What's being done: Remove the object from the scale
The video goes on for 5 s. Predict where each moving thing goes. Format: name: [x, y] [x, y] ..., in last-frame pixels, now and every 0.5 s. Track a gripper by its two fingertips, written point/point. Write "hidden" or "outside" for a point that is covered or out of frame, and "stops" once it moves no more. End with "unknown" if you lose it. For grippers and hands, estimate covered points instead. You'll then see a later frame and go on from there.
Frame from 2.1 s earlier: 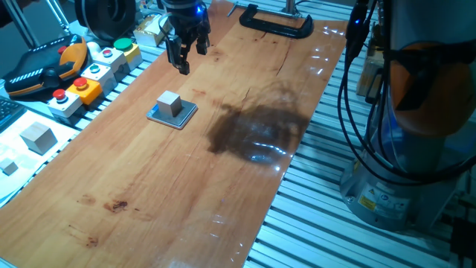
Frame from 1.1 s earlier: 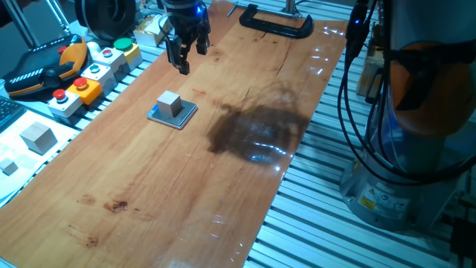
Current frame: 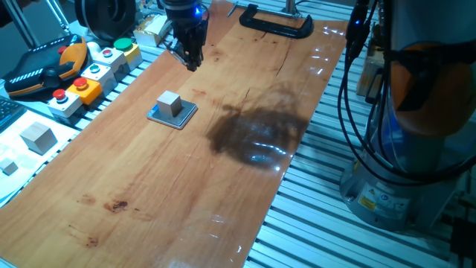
gripper: [193, 67]/[196, 65] [194, 66]/[194, 66] [193, 72]/[193, 72] [192, 78]/[192, 78] [193, 83]/[193, 83] [189, 85]/[189, 85] [187, 86]/[187, 86] stops

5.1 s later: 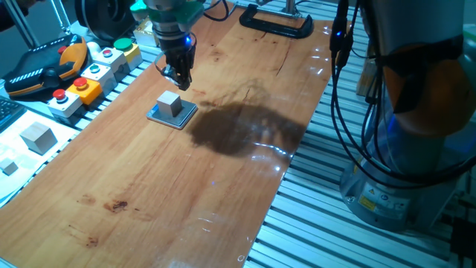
gripper: [184, 86]/[184, 86] [184, 86]/[184, 86] [180, 88]/[180, 88] [174, 90]/[178, 86] [168, 92]/[180, 81] [161, 98]/[178, 82] [159, 101]/[178, 83] [159, 104]/[177, 86] [160, 107]/[177, 90] [161, 109]/[177, 92] [161, 110]/[177, 93]

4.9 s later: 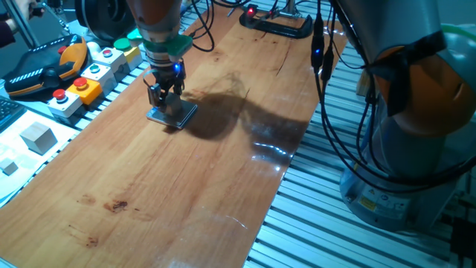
gray cube: [170, 104] [170, 103] [171, 96] [179, 91] [186, 87] [194, 82] [194, 86] [194, 89] stops
gripper: [161, 110]/[177, 93] [164, 108]/[175, 96] [165, 101]/[175, 90] [174, 89]/[184, 78] [187, 84]/[195, 74] [191, 87]/[199, 76] [191, 90]/[199, 80] [191, 93]/[199, 83] stops

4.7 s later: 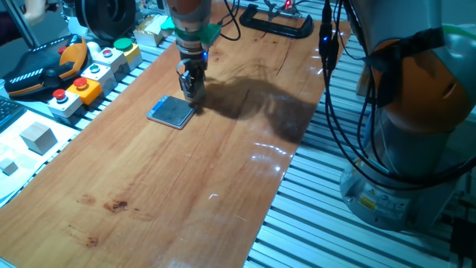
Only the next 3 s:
gripper: [191, 95]/[198, 85] [189, 94]/[200, 81] [183, 84]/[195, 71] [176, 80]/[186, 72] [175, 73]/[178, 70] [182, 61]/[182, 61] [184, 60]/[184, 60]

